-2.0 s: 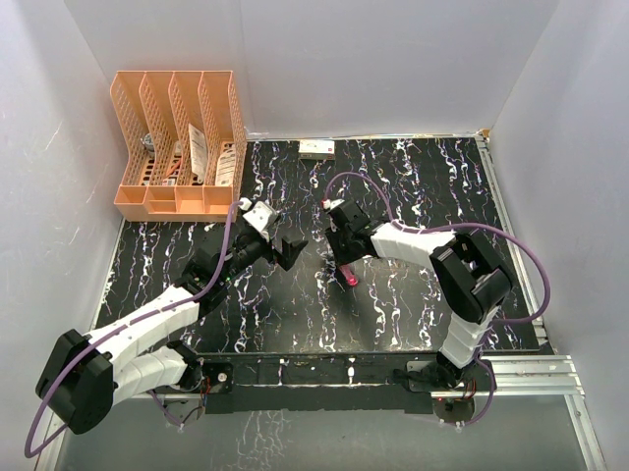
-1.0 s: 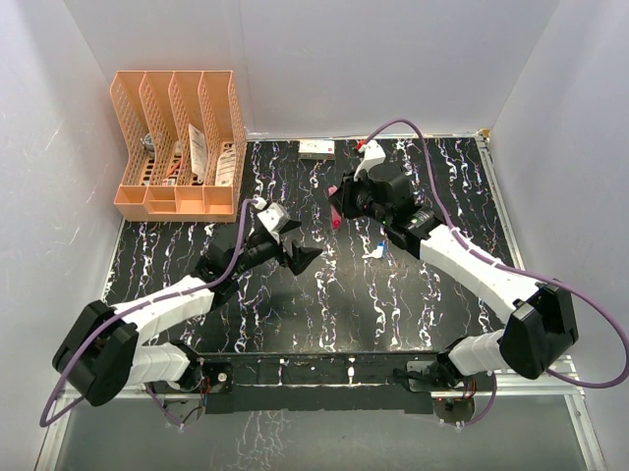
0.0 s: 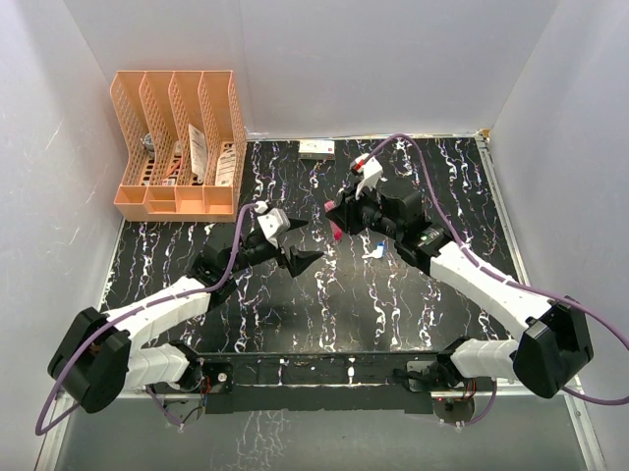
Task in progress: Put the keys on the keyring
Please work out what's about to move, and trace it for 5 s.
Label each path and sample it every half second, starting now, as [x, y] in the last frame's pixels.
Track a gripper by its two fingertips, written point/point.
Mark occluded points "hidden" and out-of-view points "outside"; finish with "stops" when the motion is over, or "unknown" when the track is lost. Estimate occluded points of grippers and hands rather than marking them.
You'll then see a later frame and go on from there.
pink strap keyring: [333, 220] [329, 220] [323, 224] [320, 225] [316, 222] [316, 221] stops
robot's left gripper: [309, 223]/[324, 252] [308, 228]/[323, 256] [316, 232]/[327, 252] [311, 220]/[329, 244] [319, 230]/[331, 246] [324, 232]/[331, 242] [326, 237]/[330, 242] [326, 238]/[329, 243] [326, 237]/[330, 242] stops
robot's right gripper: [327, 212]/[330, 211] [323, 212]/[325, 210] [315, 217]/[317, 215] [312, 222]/[313, 219] [308, 217]/[310, 215] stops

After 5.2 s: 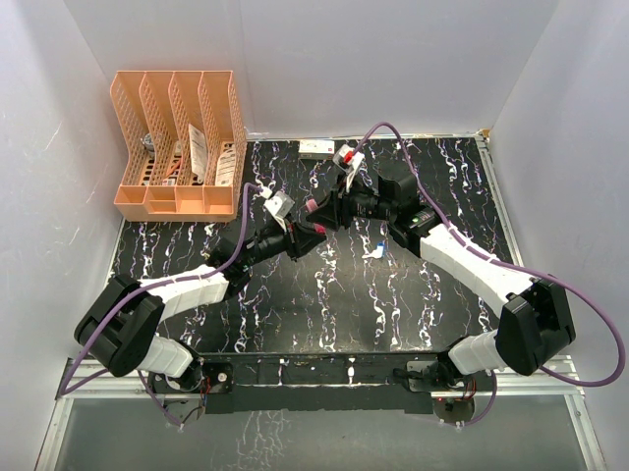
pink strap keyring: [316, 216] [308, 210] [298, 206] [293, 203] [294, 201] [298, 198] stops
robot's left gripper: [325, 235]/[326, 235] [305, 213]/[306, 213] [297, 203]/[299, 203] [296, 212]/[297, 211] [296, 212]/[297, 211] [310, 214]/[311, 214] stops
robot's right gripper: [306, 216]/[310, 210] [328, 189]/[346, 182] [346, 208]/[366, 205] [352, 211]/[373, 208] [358, 209]/[384, 207] [367, 242]/[388, 242] [377, 260]/[390, 262] [381, 249]/[392, 252] [380, 251]/[389, 253] stops

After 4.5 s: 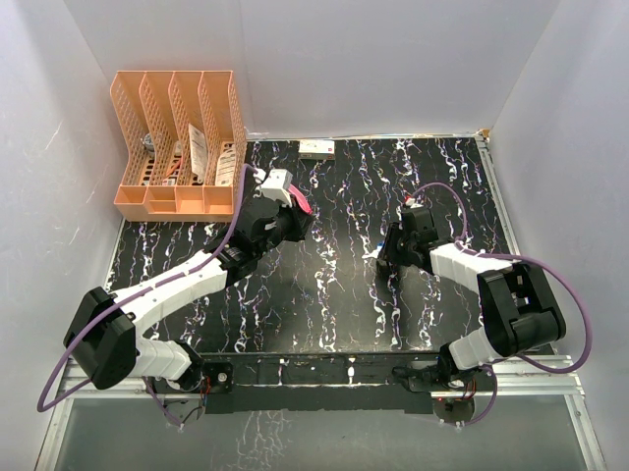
pink strap keyring: [301, 200] [301, 200] [301, 200] [301, 198] [301, 187] [303, 180] [306, 184] [306, 186] [306, 188] [310, 193] [315, 195]
blue-headed key: [375, 251] [375, 251] [375, 251] [375, 251] [370, 247] [362, 246] [347, 247] [341, 246] [339, 247] [333, 245] [328, 242]
robot's left gripper: [311, 217]/[312, 217] [311, 217]/[312, 217] [311, 216]/[312, 217] [310, 216]/[312, 216] [312, 211]/[313, 211] [313, 196]/[314, 196] [316, 197]/[318, 197] [317, 199]/[318, 199] [314, 203]/[316, 203] [317, 209]/[318, 209] [322, 208]/[323, 208]
robot's right gripper: [380, 255]/[388, 257] [381, 256]/[386, 257] [381, 255]/[385, 256] [381, 256]/[383, 256] [381, 236]/[382, 236] [365, 238]/[366, 236] [348, 236]/[349, 235] [341, 238]/[341, 237] [339, 238]/[340, 237] [334, 234]/[335, 233] [330, 234]/[331, 233]

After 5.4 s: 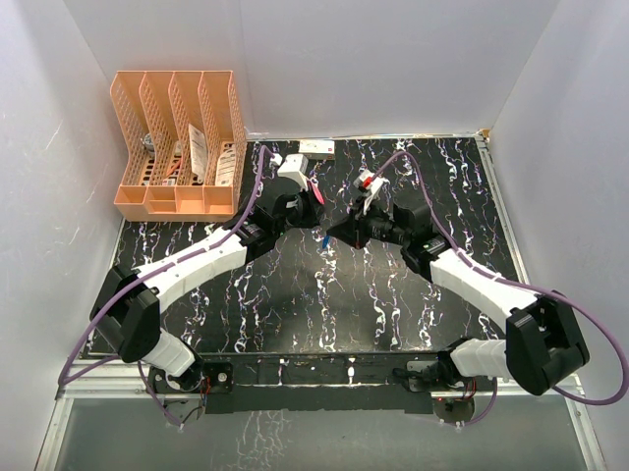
blue-headed key: [325, 240] [323, 237] [322, 235] [322, 234] stops
robot's right gripper: [327, 230]/[328, 229] [325, 227]/[326, 226] [324, 223]/[325, 222] [324, 223]/[325, 222] [324, 219]/[325, 218] [324, 217]/[325, 217] [326, 216]/[327, 215] [327, 215]/[328, 214] [326, 216]/[327, 215] stops

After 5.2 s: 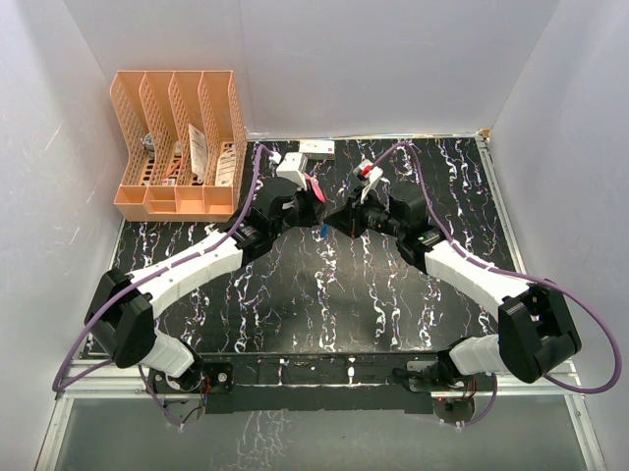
pink strap keyring: [316, 190] [316, 192] [316, 194] [316, 196] [316, 198] [318, 192] [323, 185] [327, 182] [330, 181] [337, 182] [341, 183]
blue-headed key: [323, 230] [323, 230] [323, 229] [323, 228] [323, 227] [325, 223] [329, 217] [331, 214] [333, 216] [339, 221] [345, 224]
robot's left gripper: [323, 205]/[325, 205] [323, 207]/[325, 207] [321, 208]/[323, 208] [322, 211]/[324, 211] [320, 216]/[322, 216] [322, 209]/[323, 209] [326, 202]/[327, 202] [327, 199]/[329, 199] [331, 203]/[333, 203] [338, 209]/[339, 210] [341, 209]/[342, 209]
robot's right gripper: [324, 219]/[325, 218] [325, 218]/[326, 217] [325, 218]/[326, 217] [327, 217]/[328, 216] [327, 217]/[328, 216] [325, 212]/[326, 211] [325, 215]/[331, 210] [338, 214]/[347, 206] [352, 216]/[360, 210] [349, 219]/[355, 213] [347, 221]/[354, 214]

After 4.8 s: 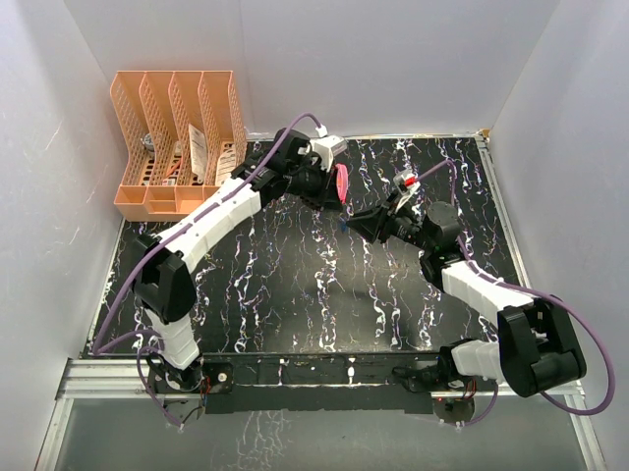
pink strap keyring: [341, 184] [342, 182] [344, 184] [344, 185] [344, 188] [345, 194] [346, 200] [348, 202] [346, 207] [343, 209] [341, 210]
robot's left gripper: [341, 209]/[342, 209] [341, 207]/[342, 207] [343, 209]/[344, 209] [343, 209]/[345, 209] [344, 210]/[345, 211] [344, 216]/[345, 216] [346, 224]/[347, 224] [348, 226]/[349, 226] [345, 232]/[346, 232] [342, 232]/[343, 232] [335, 232]/[336, 232]

